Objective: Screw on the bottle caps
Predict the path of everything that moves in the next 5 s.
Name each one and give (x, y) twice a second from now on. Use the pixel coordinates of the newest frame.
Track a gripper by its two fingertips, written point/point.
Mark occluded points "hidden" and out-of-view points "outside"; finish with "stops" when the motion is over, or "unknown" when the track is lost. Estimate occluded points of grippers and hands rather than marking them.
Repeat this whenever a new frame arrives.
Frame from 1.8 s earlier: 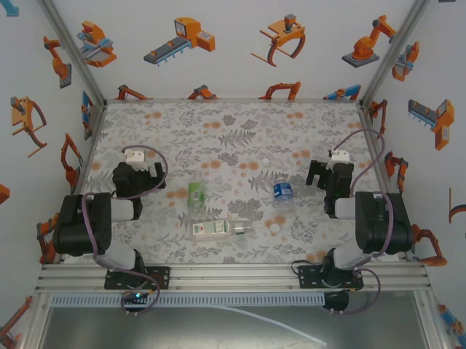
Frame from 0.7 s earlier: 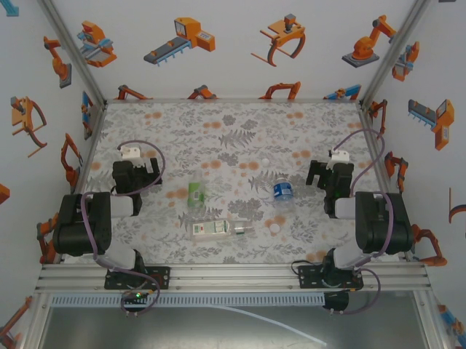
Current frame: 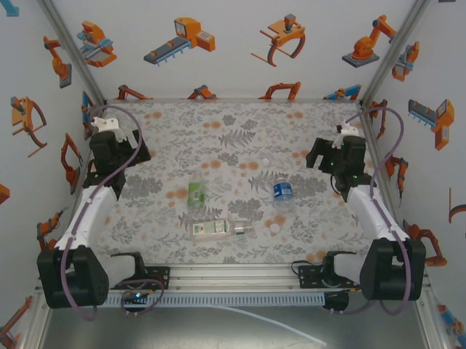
clear bottle with blue label: (283, 195) (283, 195) (283, 195) (282, 194) (279, 191) (268, 177) (255, 164) (244, 157) (240, 155) (238, 155) (235, 157)
robot's left gripper: (117, 144)/(143, 137) (128, 156)/(153, 151) (127, 163)/(152, 157) (129, 163)/(154, 158) (141, 163)/(165, 160) (180, 152)/(196, 154) (215, 152)/(225, 164) (240, 154)/(249, 167) (243, 153)/(249, 164) (246, 154)/(250, 165) (241, 156)/(246, 166)
robot's right gripper: (313, 146)/(333, 150) (282, 169)/(303, 170) (272, 173)/(292, 173) (270, 183)/(285, 182) (268, 175)/(283, 173) (259, 153)/(274, 152) (245, 140)/(258, 137) (235, 136)/(247, 133) (236, 133)/(248, 129) (236, 132)/(248, 129) (235, 133)/(253, 128)

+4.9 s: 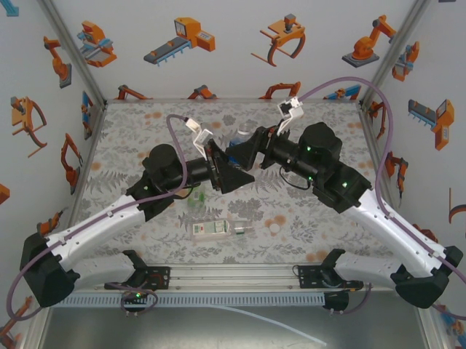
clear bottle with blue label: (237, 156) (226, 163) (216, 171) (205, 179) (204, 179) (199, 178) (194, 176) (189, 175) (188, 175) (193, 175) (194, 175)
white cap with blue top: hidden hidden hidden (265, 161) hidden (265, 161) (266, 166) (268, 174) (269, 186) (268, 204) (268, 203)
robot's left gripper: (245, 156)/(249, 165) (212, 159)/(221, 167) (200, 174)/(210, 185) (203, 178)/(212, 189) (202, 177)/(212, 187) (198, 175)/(208, 185) (187, 173)/(199, 181) (182, 174)/(194, 182) (187, 174)/(199, 181) (191, 174)/(202, 180) (191, 174)/(203, 180)
robot's right gripper: (235, 133)/(251, 128) (246, 127)/(266, 122) (254, 155)/(274, 154) (266, 185)/(282, 186) (263, 168)/(279, 168) (259, 152)/(272, 153) (260, 152)/(269, 152) (263, 155)/(270, 155) (263, 181)/(271, 180) (263, 193)/(272, 193) (263, 191)/(273, 191)

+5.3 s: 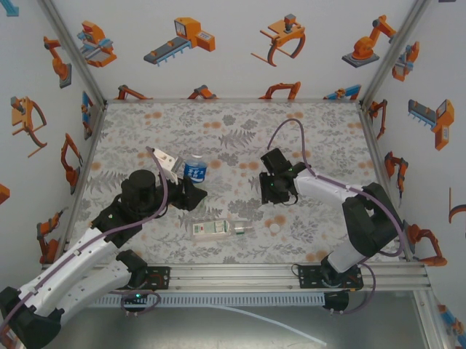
robot's right gripper: (262, 191)/(272, 191) (261, 191)/(271, 191) (261, 192)/(271, 192) (261, 192)/(271, 192) (260, 188)/(270, 188) (260, 189)/(270, 189) (260, 191)/(270, 191) (261, 192)/(268, 192) (258, 190)/(263, 192) (268, 189)/(275, 193) (261, 182)/(273, 184)

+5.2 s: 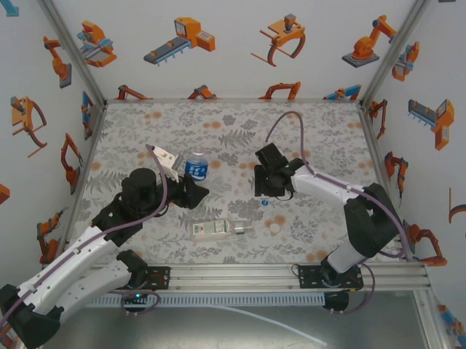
clear bottle with blue label: (196, 174) (195, 174) (194, 174) (194, 175) (200, 177) (206, 180) (215, 193) (218, 197) (217, 201) stops
white cap with blue top: (264, 202) (264, 202) (264, 203) (263, 202) (263, 197) (262, 193) (257, 177) (247, 192) (243, 197) (240, 196) (238, 197)
robot's left gripper: (194, 173)/(205, 178) (191, 172)/(203, 178) (191, 173)/(203, 179) (191, 174)/(203, 179) (191, 174)/(203, 179) (203, 178)/(214, 188) (213, 188)/(218, 205) (217, 191)/(219, 209) (218, 194)/(219, 213) stops
robot's right gripper: (257, 183)/(269, 183) (258, 191)/(268, 191) (259, 191)/(267, 191) (258, 192)/(267, 192) (260, 192)/(268, 192) (258, 178)/(267, 178) (253, 166)/(261, 162) (245, 184)/(247, 176) (241, 190)/(242, 181) (236, 188)/(238, 179) (234, 192)/(235, 183)

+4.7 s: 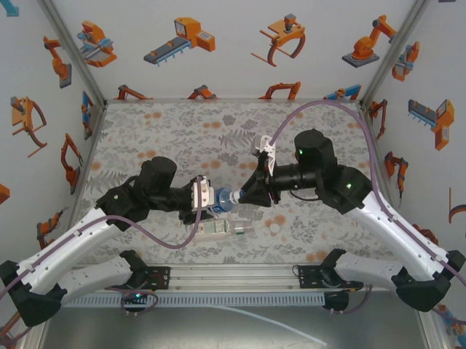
clear bottle with blue label: (217, 201) (218, 205) (219, 209) (219, 213) (219, 210) (219, 208) (224, 205) stops
white cap with blue top: (239, 196) (238, 198) (239, 202) (239, 206) (237, 202) (236, 201) (242, 199) stops
robot's left gripper: (219, 195)/(219, 213) (219, 199)/(219, 217) (222, 203)/(221, 220) (222, 208)/(220, 225) (220, 205)/(219, 221) (216, 203)/(217, 219) (225, 198)/(225, 215) (227, 201)/(226, 218) stops
robot's right gripper: (235, 189)/(237, 180) (233, 194)/(235, 184) (234, 198)/(234, 187) (234, 202)/(234, 192) (233, 188)/(239, 185) (238, 184)/(244, 189) (235, 174)/(251, 181) (242, 179)/(254, 166) (245, 209)/(244, 190) (242, 207)/(241, 192) (238, 201)/(239, 191)

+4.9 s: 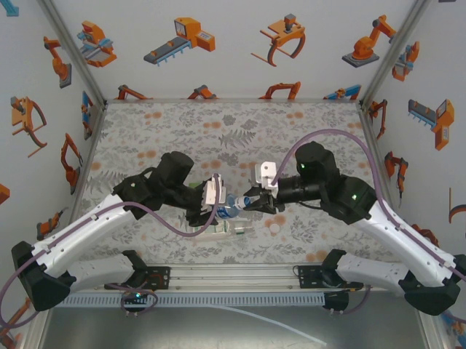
robot's right gripper: (239, 203)/(239, 192) (239, 184)/(245, 183) (242, 180)/(248, 185) (243, 164)/(256, 162) (245, 199)/(247, 180) (242, 203)/(242, 187) (239, 200)/(239, 189) (241, 180)/(247, 181) (239, 176)/(250, 183) (245, 173)/(257, 165) (241, 202)/(242, 182)

